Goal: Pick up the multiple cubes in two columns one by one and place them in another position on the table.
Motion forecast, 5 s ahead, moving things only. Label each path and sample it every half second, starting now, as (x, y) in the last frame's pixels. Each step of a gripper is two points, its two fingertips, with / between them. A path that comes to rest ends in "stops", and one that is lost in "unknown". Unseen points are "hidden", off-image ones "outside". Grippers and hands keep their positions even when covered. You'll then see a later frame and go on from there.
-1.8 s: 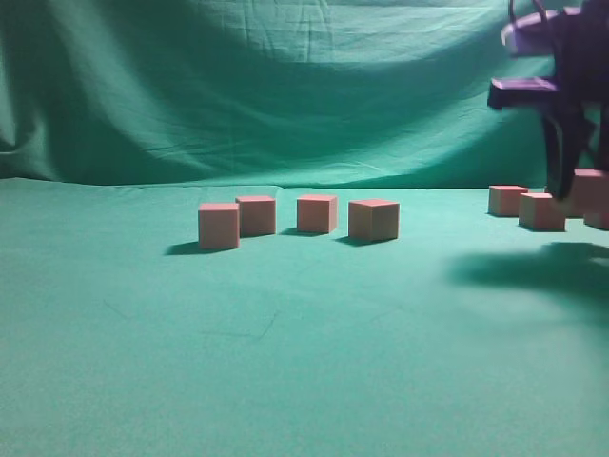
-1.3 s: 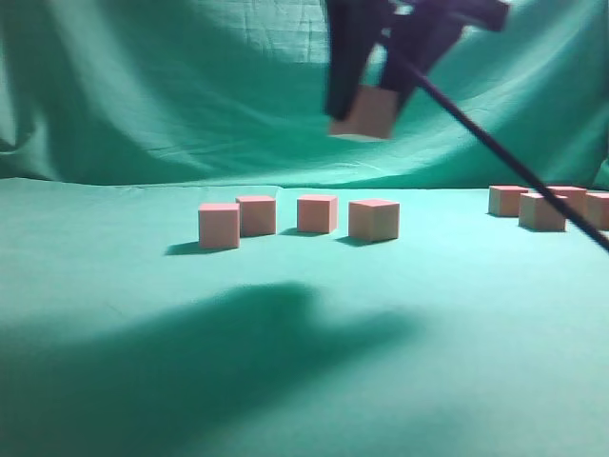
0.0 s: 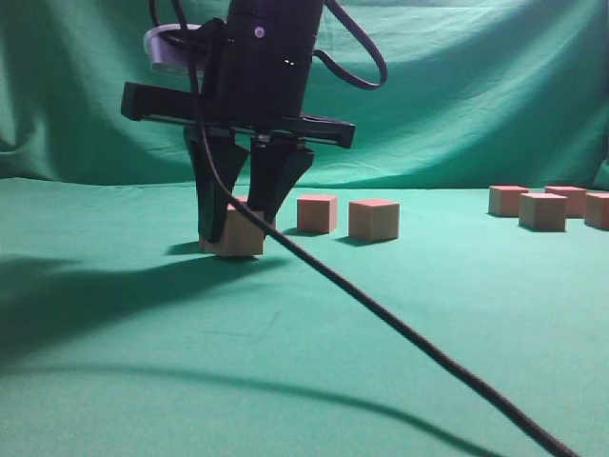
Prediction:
pink cube: hidden hidden hidden hidden hidden hidden hidden hidden hidden (467, 123) (371, 177)
black two-finger gripper: (210, 240)/(261, 228) (212, 241)/(263, 228) outside outside outside outside outside outside outside (444, 121)/(494, 117) (353, 179)/(396, 169)

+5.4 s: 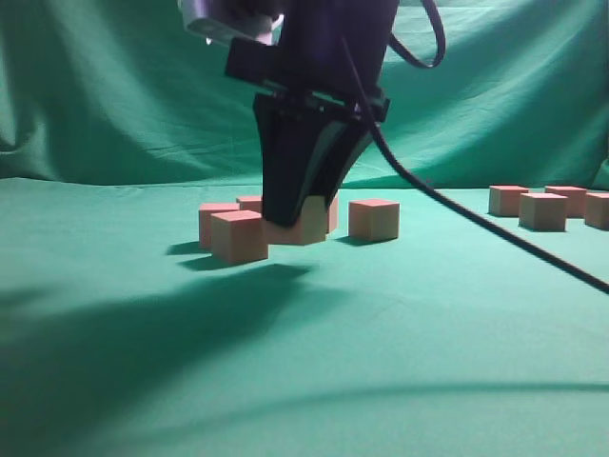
pink cube: (294, 220) (295, 232) (293, 242) (287, 244) stops
pink cube: (542, 211) (542, 211) (542, 211) (542, 211) (542, 211) (542, 211) (541, 211) (537, 211) (533, 210) (508, 67) (451, 8)
black two-finger gripper: (280, 225)/(317, 211) (281, 238)/(317, 224) (279, 248)/(316, 233) (266, 201)/(316, 193) (256, 121)/(325, 124) outside (543, 135)/(602, 132) (527, 170)/(575, 166) (510, 206)/(548, 201) (484, 58)/(528, 53) outside

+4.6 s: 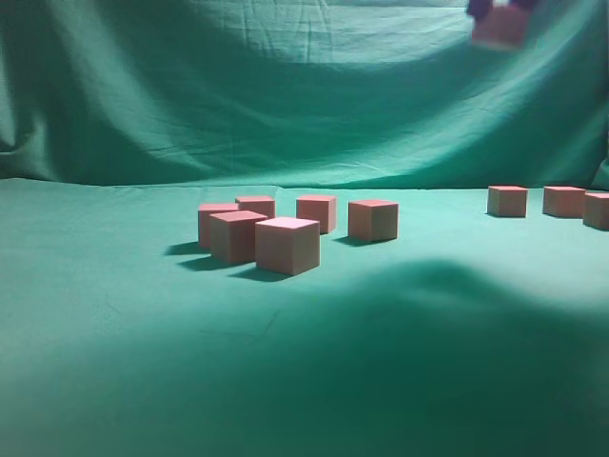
pink cube: (501, 27) (430, 8) (381, 121) (379, 194) (372, 237) (355, 244) (357, 258) stops
black two-finger gripper: (477, 17)/(522, 11) outside (347, 110)/(407, 98) (345, 185)/(398, 174) (339, 230)/(389, 218) (320, 235)/(373, 224) (317, 249)/(386, 237) (295, 247)/(424, 238) (366, 89)/(448, 64) (570, 51)/(607, 40) (607, 101)/(607, 97)

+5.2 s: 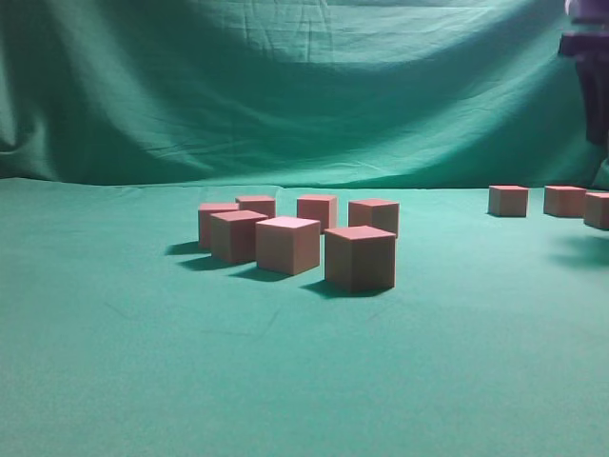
pink cube: (604, 210) (604, 210) (606, 188) (583, 29) (486, 78) (389, 127) (335, 209) (350, 253) (361, 280) (367, 282) (369, 282)
black two-finger gripper: (597, 144)/(607, 142) (591, 207)/(607, 203) (593, 192)/(607, 186) (566, 28)/(605, 21) (467, 82)/(515, 71) (367, 136)/(424, 121) (313, 223)/(369, 202) (328, 268)/(381, 244) (340, 298)/(391, 271) (340, 306)/(409, 268) (337, 228)/(433, 186)

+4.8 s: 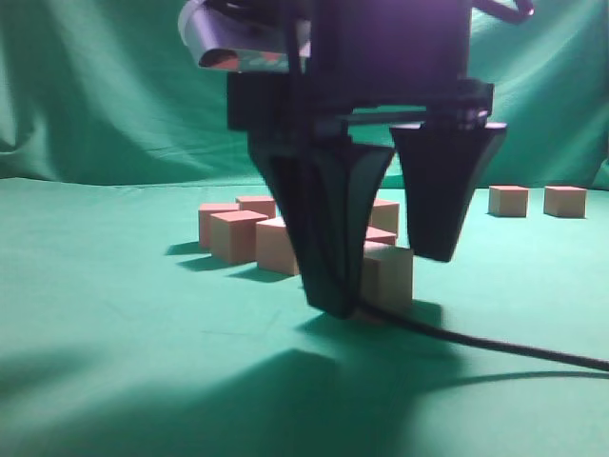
pink cube: (508, 201) (508, 201) (508, 201) (508, 201) (508, 201) (508, 199) (507, 192) hidden hidden (306, 20) (286, 121)
black two-finger gripper: (332, 313)/(433, 259) (354, 49)/(439, 34) outside outside (483, 177)/(543, 170) (476, 204)/(527, 197) (486, 203)/(521, 191) outside outside outside outside

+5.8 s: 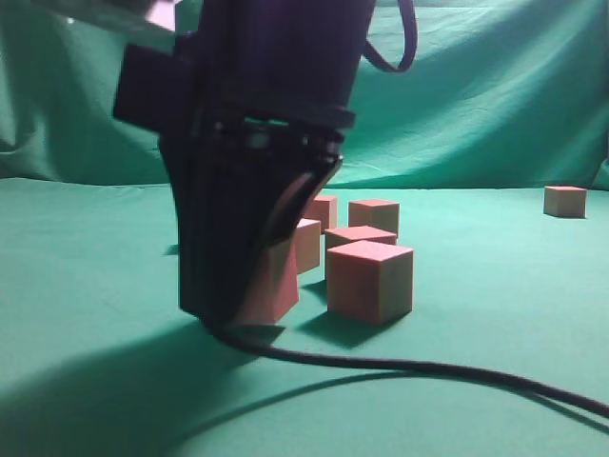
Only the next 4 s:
pink cube: (564, 201) (564, 201) (564, 201) (564, 201) (564, 201) (564, 201) (564, 201) (568, 196) (526, 58)
black two-finger gripper: (209, 319)/(269, 278) (167, 267)/(249, 233) (125, 216)/(228, 189) (180, 40)/(267, 45) (457, 47)/(538, 51) (524, 104)/(600, 107) (533, 184)/(605, 187) (549, 200)/(590, 199) (507, 62)/(545, 60)

